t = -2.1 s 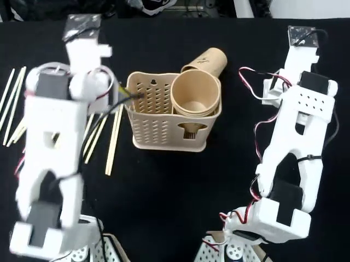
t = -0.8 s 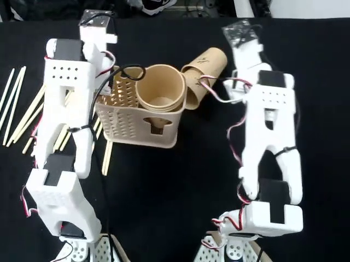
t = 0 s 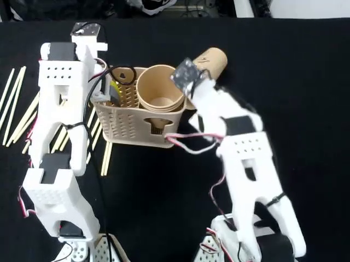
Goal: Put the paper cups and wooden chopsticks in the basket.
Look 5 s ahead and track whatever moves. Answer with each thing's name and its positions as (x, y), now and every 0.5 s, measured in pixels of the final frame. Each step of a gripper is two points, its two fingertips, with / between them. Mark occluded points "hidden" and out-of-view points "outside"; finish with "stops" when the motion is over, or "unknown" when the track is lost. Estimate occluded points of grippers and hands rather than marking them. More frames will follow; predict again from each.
beige plastic basket: (141, 108) (141, 108) (141, 108) (141, 108) (147, 107) (163, 107) (174, 109) stops
stack of brown paper cups: (161, 92) (161, 92) (161, 92) (161, 92) (167, 92) (184, 91) (195, 93) stops
stack of brown paper cups: (201, 76) (201, 76) (203, 75) (203, 70) (215, 63) (249, 54) (257, 47) (223, 56) (212, 70) (213, 90) (209, 102)
left gripper: (102, 94)/(116, 98) (102, 94)/(116, 98) (102, 94)/(116, 98) (103, 94)/(118, 98) (110, 94)/(124, 97) (123, 93)/(134, 96) (140, 98)/(155, 103) (128, 86)/(153, 90) (110, 61)/(140, 63) (107, 63)/(135, 65) (105, 64)/(133, 67)
right gripper: (197, 106)/(211, 98) (194, 99)/(212, 91) (200, 88)/(212, 84) (206, 79)/(214, 76) (224, 68)/(232, 66) (260, 57)/(268, 57) (268, 50)/(277, 51) (237, 59)/(247, 55) (225, 71)/(235, 67) (227, 90)/(237, 85) (221, 99)/(231, 94)

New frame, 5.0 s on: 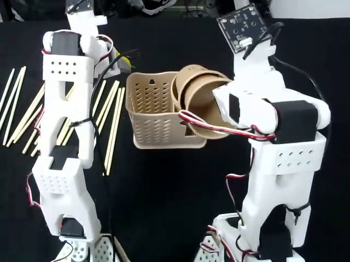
beige plastic basket: (173, 110) (173, 110) (173, 110) (173, 110) (173, 110) (173, 110) (173, 110) (173, 114) (169, 130) stops
stack of brown paper cups: (195, 96) (195, 96) (195, 97) (195, 99) (195, 99) (195, 99) (195, 99) (194, 101) (190, 110) (188, 107) (187, 106)
stack of brown paper cups: (209, 102) (204, 95) (200, 91) (195, 86) (196, 87) (196, 87) (196, 87) (195, 90) (192, 100) (189, 96) (188, 96)
wooden chopstick: (115, 132) (115, 132) (115, 132) (115, 132) (115, 132) (115, 132) (105, 129) (93, 124) (88, 117) (67, 108) (51, 95)
wooden chopstick: (112, 132) (112, 132) (112, 132) (112, 132) (112, 132) (112, 132) (102, 129) (91, 124) (86, 117) (65, 108) (48, 95)
wooden chopstick: (102, 123) (102, 123) (102, 123) (102, 123) (102, 123) (102, 123) (99, 122) (91, 119) (85, 113) (63, 103) (47, 90)
wooden chopstick: (98, 121) (98, 121) (98, 121) (98, 121) (98, 121) (98, 121) (96, 120) (90, 119) (85, 117) (70, 117) (82, 133)
left gripper: (105, 64)/(133, 67) (104, 65)/(132, 69) (94, 63)/(123, 65) (85, 60)/(114, 61) (63, 106)/(93, 108) (85, 116)/(115, 121) (87, 119)/(108, 126) (91, 114)/(97, 116) (89, 105)/(96, 106) (63, 98)/(71, 98) (47, 97)/(56, 97)
right gripper: (221, 99)/(231, 94) (212, 92)/(221, 85) (208, 87)/(218, 80) (205, 82)/(215, 75) (293, 74)/(317, 74) (293, 101)/(311, 105) (269, 119)/(282, 123) stops

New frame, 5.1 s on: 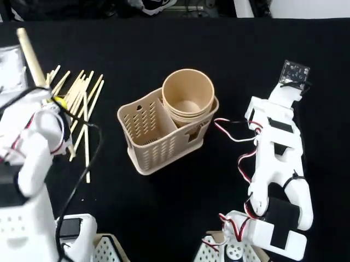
wooden chopstick: (48, 92) (78, 84) (129, 84) (146, 90) (155, 107) (160, 111) stops
wooden chopstick: (45, 92) (76, 87) (126, 88) (144, 93) (153, 110) (156, 115) stops
wooden chopstick: (44, 87) (72, 70) (127, 60) (141, 73) (144, 82) (145, 86) (136, 79) (116, 75) hidden hidden hidden
wooden chopstick: (86, 137) (92, 137) stops
left gripper: (45, 97)/(54, 97) (79, 91)/(91, 90) (129, 89)/(142, 90) (140, 93)/(153, 96) (141, 100)/(159, 106) (141, 102)/(155, 106) (128, 99)/(138, 98) (89, 105)/(98, 104) (56, 115)/(62, 115) (54, 117)/(61, 117) (55, 116)/(84, 119)

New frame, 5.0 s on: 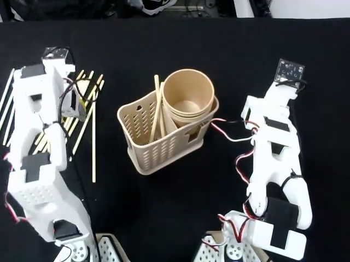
wooden chopstick: (62, 118) (62, 118) (62, 118) (62, 118) (62, 118) (62, 118) (62, 118) (62, 118) (58, 113) (52, 92) (54, 70)
wooden chopstick: (69, 117) (69, 117) (69, 117) (69, 117) (69, 117) (69, 117) (69, 117) (68, 117) (60, 113) (54, 92) (56, 72)
wooden chopstick: (74, 111) (74, 111) (74, 111) (74, 111) (74, 111) (74, 111) (74, 111) (72, 111) (63, 111) (56, 105) (61, 134)
left gripper: (55, 116)/(84, 119) outside outside outside outside outside (29, 97)/(57, 92) (55, 112)/(80, 111) (58, 106)/(65, 106) (51, 84)/(59, 83) (53, 64)/(64, 62)

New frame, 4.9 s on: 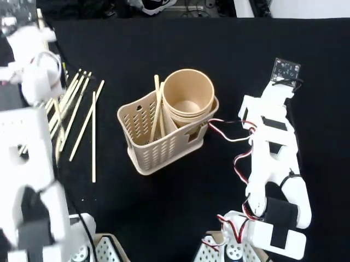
wooden chopstick: (50, 74) (69, 56) (109, 65) (137, 100) (150, 112) stops
wooden chopstick: (52, 75) (71, 56) (113, 65) (146, 104) (154, 114) stops
wooden chopstick: (59, 128) (69, 159) (69, 159) (69, 159) (69, 159) (69, 159) (69, 159) (69, 159) (69, 159) (69, 159) hidden
wooden chopstick: (75, 111) (75, 111) (75, 111) (75, 111) (75, 111) (75, 111) (65, 109) (59, 107) (61, 67) (83, 57) (115, 73)
left gripper: (50, 67)/(61, 64) (65, 53)/(74, 53) (106, 64)/(118, 62) (126, 87)/(152, 90) (60, 86)/(86, 80) (54, 102)/(81, 102) (55, 108)/(67, 108) (54, 99)/(62, 99) (58, 62)/(68, 60) (80, 56)/(89, 56) (114, 77)/(122, 77)

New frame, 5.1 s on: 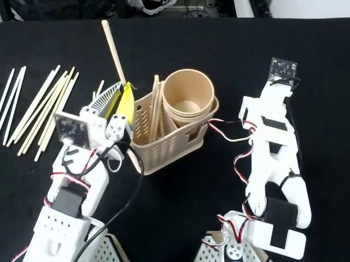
wooden chopstick: (121, 76) (162, 134) (171, 134) stops
wooden chopstick: (56, 106) (56, 106) (56, 106) (63, 97) (71, 87) (79, 76) (96, 76) hidden (143, 185) (147, 191) (147, 191)
wooden chopstick: (60, 111) (60, 111) (60, 111) (65, 107) (71, 102) (77, 97) (89, 91) (102, 86) (112, 72) (138, 85) (151, 111)
wooden chopstick: (41, 107) (41, 107) (41, 107) (50, 106) (62, 104) (73, 102) (78, 102) stops
left gripper: (121, 82)/(129, 82) (127, 94)/(153, 100) (55, 91)/(84, 91) (50, 88)/(74, 87) (62, 85)/(79, 85) (73, 82)/(84, 82) (86, 86)/(96, 88) (98, 82)/(111, 82) (109, 69)/(123, 68) (135, 77)/(147, 79) (96, 120)/(124, 131)
right gripper: (261, 116)/(274, 120) (261, 116)/(274, 120) (261, 116)/(274, 120) (260, 118)/(273, 121) (259, 119)/(272, 122) (258, 121)/(271, 123) (245, 146)/(257, 147) (236, 170)/(248, 170) (235, 176)/(246, 175) stops

